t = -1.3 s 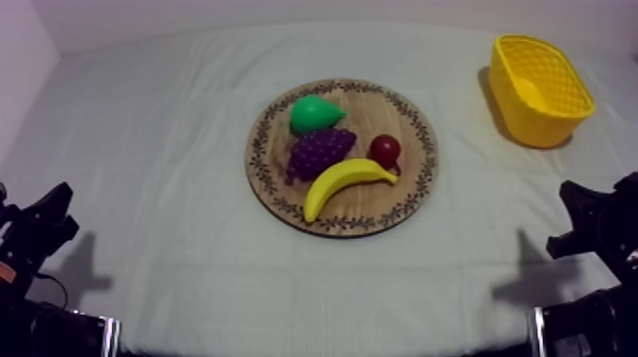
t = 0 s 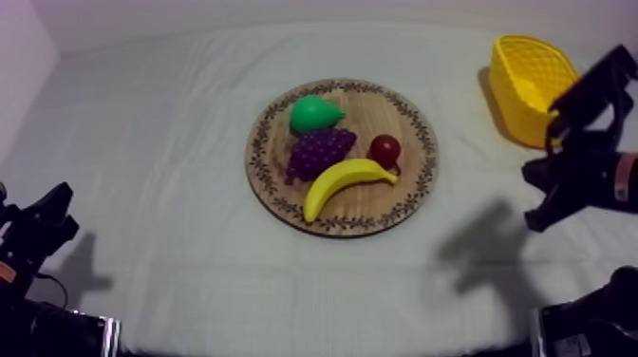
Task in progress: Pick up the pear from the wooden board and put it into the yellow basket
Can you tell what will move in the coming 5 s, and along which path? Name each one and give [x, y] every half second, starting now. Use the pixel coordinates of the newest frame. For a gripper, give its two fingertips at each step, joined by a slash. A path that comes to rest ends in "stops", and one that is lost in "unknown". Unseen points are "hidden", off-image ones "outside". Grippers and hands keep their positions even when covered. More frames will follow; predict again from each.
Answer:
green pear: [315, 116] [315, 116] [315, 116] [315, 116] [315, 116] [315, 116] [315, 112] [316, 103] [317, 94] [339, 25] [454, 5]
robot's right gripper: [528, 166]/[528, 165] [466, 95]/[467, 95] [379, 39]/[379, 38] [338, 39]/[343, 23] [320, 73]/[339, 16] [308, 109]/[326, 54] [298, 131]/[315, 80] [300, 133]/[312, 98] [299, 110]/[312, 75] [322, 46]/[341, 8] outside

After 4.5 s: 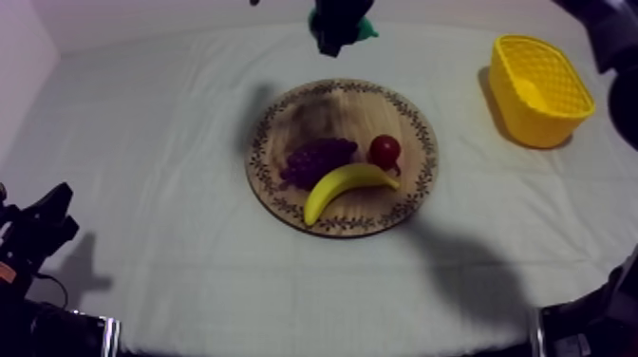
green pear: [339, 25] [454, 5] [532, 4] [555, 37] [538, 82] [528, 101] [528, 105] [528, 110] stops
robot's right gripper: [322, 46]/[341, 8] outside outside [533, 35]/[561, 28] [528, 73]/[561, 66] [525, 53]/[569, 46] [550, 7]/[583, 9] [568, 33]/[577, 33] [570, 120]/[571, 120] [564, 188]/[565, 188] [572, 190]/[573, 191]

